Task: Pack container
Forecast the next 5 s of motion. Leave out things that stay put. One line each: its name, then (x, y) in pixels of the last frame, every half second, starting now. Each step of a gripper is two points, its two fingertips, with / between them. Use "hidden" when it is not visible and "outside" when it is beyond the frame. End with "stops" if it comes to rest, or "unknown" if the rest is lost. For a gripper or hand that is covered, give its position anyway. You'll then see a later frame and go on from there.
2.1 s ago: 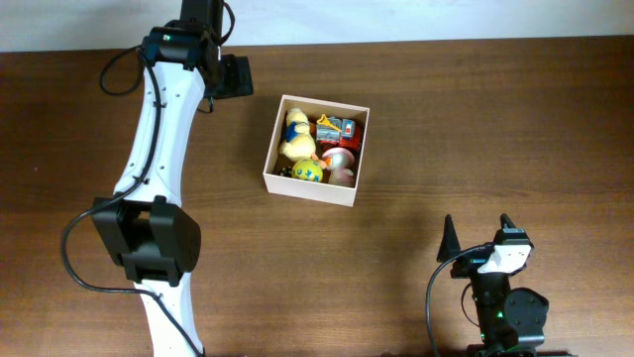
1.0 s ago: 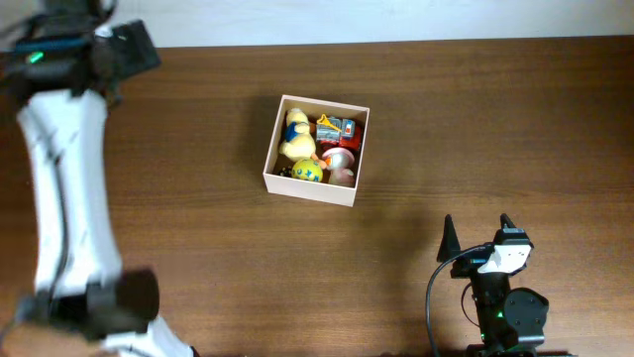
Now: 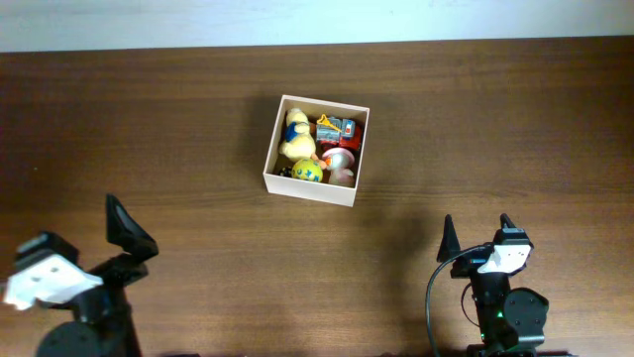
robot's left gripper: (42, 227)/(105, 193) (90, 235)/(142, 209) (111, 233)/(161, 212) (133, 236)/(181, 219) (136, 236)/(186, 221) stops

